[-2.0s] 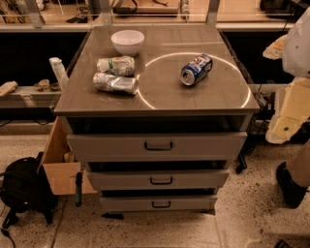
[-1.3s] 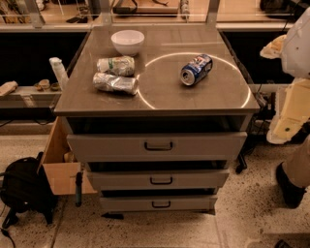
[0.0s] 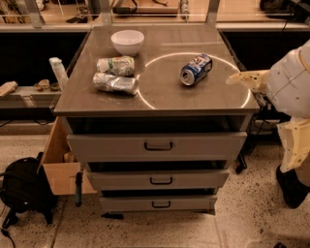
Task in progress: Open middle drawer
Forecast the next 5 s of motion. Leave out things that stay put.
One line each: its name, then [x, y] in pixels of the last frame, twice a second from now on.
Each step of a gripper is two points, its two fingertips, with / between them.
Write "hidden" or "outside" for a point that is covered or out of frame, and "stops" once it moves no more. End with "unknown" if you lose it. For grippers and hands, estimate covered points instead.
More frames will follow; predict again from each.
robot gripper: [227, 81]/[284, 170] [214, 92]/[282, 176] [211, 94]/[278, 177] [212, 96]/[276, 179] [213, 103]/[270, 183] [213, 111]/[265, 187] [210, 118]/[259, 190] [201, 128]/[249, 194] [199, 134]/[245, 198] [198, 139]/[241, 203] [199, 143]/[237, 206]

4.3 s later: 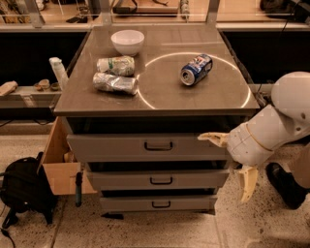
robot gripper: [198, 138]/[243, 201] [199, 142]/[238, 205] [200, 146]/[234, 208] [201, 151]/[231, 211] [203, 157]/[230, 216] [203, 159]/[227, 216] [203, 160]/[223, 216] [204, 162]/[220, 217] [205, 164]/[220, 217] [206, 167]/[219, 217] [206, 168]/[217, 217]

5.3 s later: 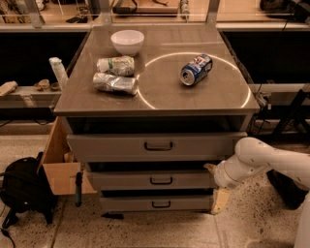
grey middle drawer: [158, 176] [158, 176] [158, 177] [158, 181] [158, 188] [158, 189] stops
robot gripper: [204, 166]/[214, 213] [202, 166]/[210, 212] [201, 168]/[206, 206] [201, 176]/[204, 200] [202, 193]/[204, 201] [203, 194]/[205, 202] [204, 195]/[206, 203] [206, 197]/[208, 206] [206, 196]/[209, 205] [206, 188]/[210, 208] [205, 185]/[208, 202]

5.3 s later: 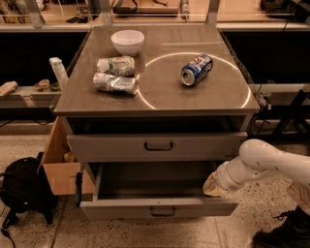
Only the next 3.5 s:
grey middle drawer: [158, 192] [158, 193] [158, 195] [159, 202] [159, 204] stops
robot gripper: [203, 190]/[205, 193] [202, 193]/[203, 197] [201, 200]/[203, 203] [209, 211]/[211, 216] [213, 217]/[216, 221] [213, 217]/[216, 221] [214, 217]/[216, 222] [211, 203]/[214, 225]

